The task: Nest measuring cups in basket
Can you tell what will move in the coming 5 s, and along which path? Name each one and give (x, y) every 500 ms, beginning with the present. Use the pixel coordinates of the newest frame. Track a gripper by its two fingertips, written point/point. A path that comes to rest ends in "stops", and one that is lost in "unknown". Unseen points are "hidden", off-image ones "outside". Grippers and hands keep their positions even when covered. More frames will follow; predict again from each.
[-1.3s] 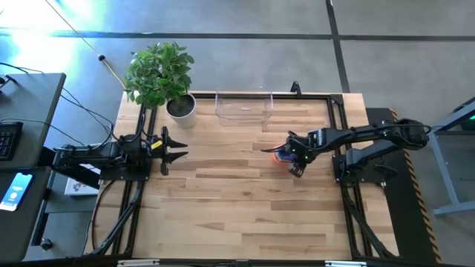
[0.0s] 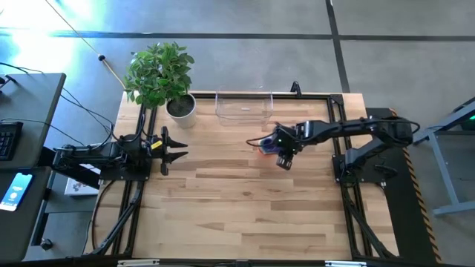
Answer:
nested colorful measuring cups: (269, 147) (257, 125) (240, 99) (240, 103) (242, 105) stops
robot's right gripper: (281, 156)/(282, 151) (268, 135)/(270, 130) (251, 108)/(253, 103) (249, 111)/(251, 107) (250, 114)/(252, 110) (251, 114)/(254, 110) (251, 116)/(255, 109) (248, 114)/(252, 105) (249, 107)/(253, 98) (258, 124)/(261, 113) (290, 140)/(291, 130)

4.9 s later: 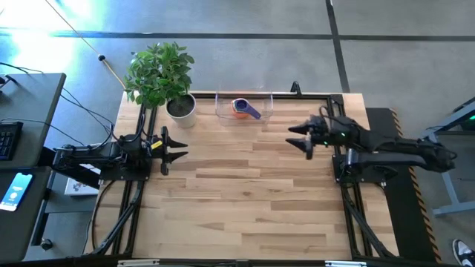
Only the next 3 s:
robot's right gripper: (284, 139)/(286, 129) (297, 144)/(298, 135) (297, 149)/(297, 140) stops

